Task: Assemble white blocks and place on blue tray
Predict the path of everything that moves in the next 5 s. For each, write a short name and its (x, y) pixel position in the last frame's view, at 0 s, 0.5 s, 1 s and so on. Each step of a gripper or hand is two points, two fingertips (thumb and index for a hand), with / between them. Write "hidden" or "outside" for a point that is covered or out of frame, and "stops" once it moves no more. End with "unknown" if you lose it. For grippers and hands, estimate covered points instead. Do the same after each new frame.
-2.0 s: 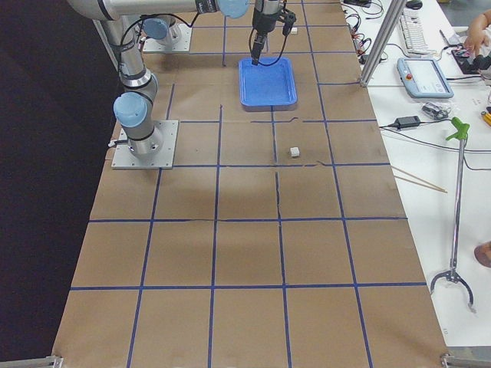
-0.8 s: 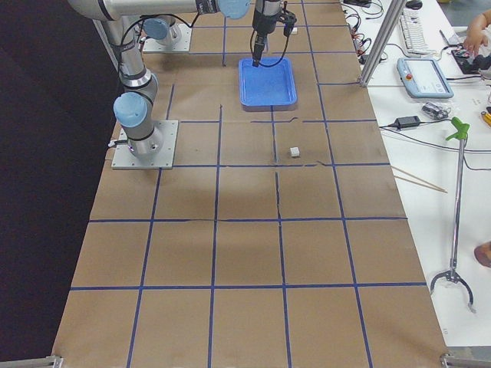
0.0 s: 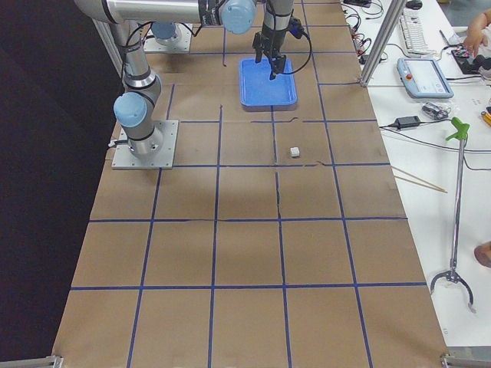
small white block: hidden hidden hidden (294, 31) (294, 31) (294, 31) (291, 36) (287, 41) (279, 53) (268, 67) (261, 77)
robot's left gripper: outside (286, 9)/(285, 17) (292, 21)/(292, 29) (293, 24)/(294, 32) (295, 27)/(295, 33) (293, 31)/(293, 34) (294, 33)/(294, 36) (292, 41)/(288, 44) (280, 58)/(274, 60) (268, 73)/(261, 74) (263, 81)/(256, 81)
robot's right gripper: (259, 65)/(272, 80) (267, 91)/(290, 100) (280, 119)/(304, 119) (285, 135)/(307, 132) (286, 147)/(306, 144) (288, 154)/(307, 151) (287, 154)/(307, 151) (290, 153)/(303, 151) (293, 153)/(301, 151) (296, 148)/(304, 147) (296, 137)/(304, 137)

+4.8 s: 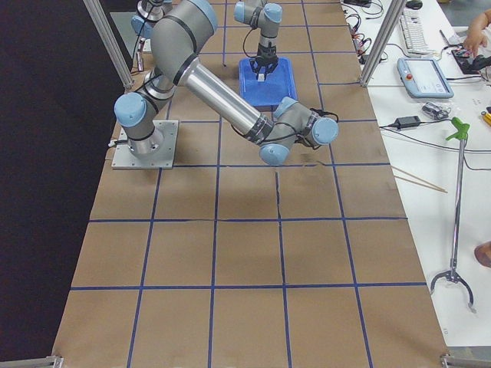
robot's left gripper: (264, 79)/(257, 79) (263, 82)/(256, 82) (263, 82)/(256, 82) (270, 78)/(253, 77) (270, 55)/(252, 55) (261, 18)/(244, 18) outside outside outside stops
robot's right gripper: (298, 141)/(306, 140) (289, 127)/(297, 128) (277, 116)/(285, 117) (268, 110)/(276, 110) (269, 103)/(277, 103) (270, 93)/(278, 93) (270, 82)/(277, 82) (268, 83)/(275, 83) (263, 87)/(270, 87) (260, 86)/(267, 86) (258, 86)/(264, 86)

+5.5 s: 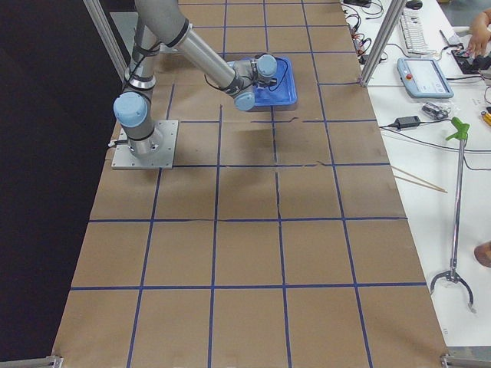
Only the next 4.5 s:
person's hand: (467, 51)/(471, 57) (468, 46)/(467, 50) (468, 42)/(463, 44) (466, 38)/(458, 38) (461, 36)/(452, 33) (461, 34)/(452, 31) (463, 35)/(455, 33) (464, 37)/(455, 35) (462, 36)/(453, 33) (461, 35)/(451, 32)
robot's right gripper: (257, 86)/(264, 86) (257, 85)/(264, 86) (257, 86)/(263, 86) (255, 85)/(264, 86) (255, 85)/(265, 86) (254, 82)/(270, 85) (254, 78)/(271, 85) (257, 74)/(271, 86) (263, 70)/(272, 85) (261, 59)/(263, 75)

